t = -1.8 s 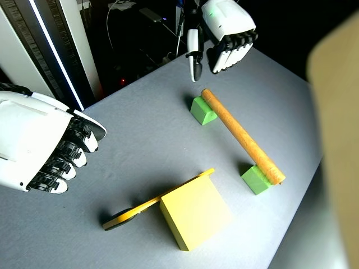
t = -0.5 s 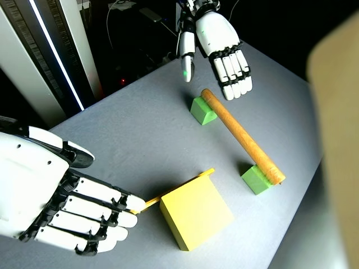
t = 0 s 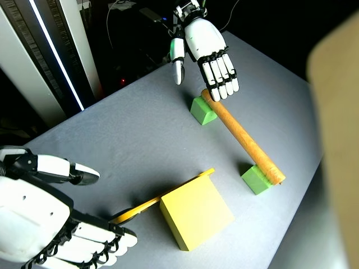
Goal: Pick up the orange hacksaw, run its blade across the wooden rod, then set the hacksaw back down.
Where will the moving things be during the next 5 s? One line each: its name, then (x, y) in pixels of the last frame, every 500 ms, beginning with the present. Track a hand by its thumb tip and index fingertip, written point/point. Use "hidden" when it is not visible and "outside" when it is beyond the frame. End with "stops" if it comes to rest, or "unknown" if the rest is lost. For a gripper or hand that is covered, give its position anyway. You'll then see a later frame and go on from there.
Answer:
orange hacksaw: (156, 201) (156, 201) (156, 201) (156, 201) (156, 201) (156, 201) (154, 189) (152, 174) (165, 159) (201, 144) (231, 132)
left white robot hand: (99, 176)/(136, 240) (110, 196)/(140, 258) (122, 193)/(151, 248) (135, 189)/(162, 237) (139, 191)/(166, 234) (141, 191)/(163, 226) (141, 183)/(161, 210) (142, 172)/(160, 192) (159, 158)/(175, 174) (200, 137)/(216, 154) (234, 122)/(250, 139)
right white robot hand: (178, 83)/(217, 100) (175, 83)/(211, 101) (174, 84)/(210, 101) stops

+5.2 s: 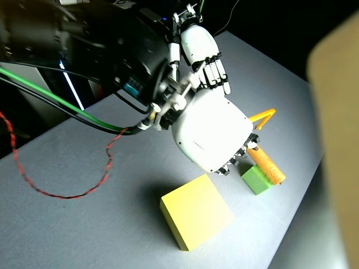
orange hacksaw: (233, 134) (235, 130) (235, 127) (233, 125) (232, 122) (215, 138) (221, 120) (199, 125) (161, 139) (133, 154) (124, 152)
left white robot hand: (236, 123)/(251, 140) (238, 120)/(252, 135) (237, 117)/(252, 132) (236, 114)/(250, 129) (234, 112)/(248, 126) (218, 127)/(234, 146) (223, 111)/(237, 124) (198, 112)/(218, 126) (157, 126)/(179, 142) (136, 148)/(150, 162) (121, 153)/(132, 166)

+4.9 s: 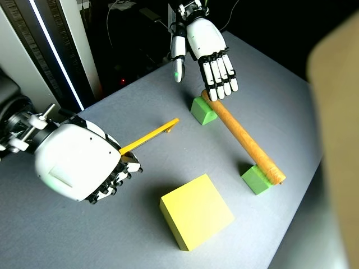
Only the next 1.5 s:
orange hacksaw: (125, 150) (120, 157) (133, 170) (136, 173)
left white robot hand: (123, 151)/(135, 164) (111, 159)/(123, 174) (113, 157)/(140, 198) (101, 157)/(134, 220)
right white robot hand: (178, 81)/(214, 100) (173, 80)/(211, 103) (168, 80)/(205, 108) (167, 82)/(204, 112)

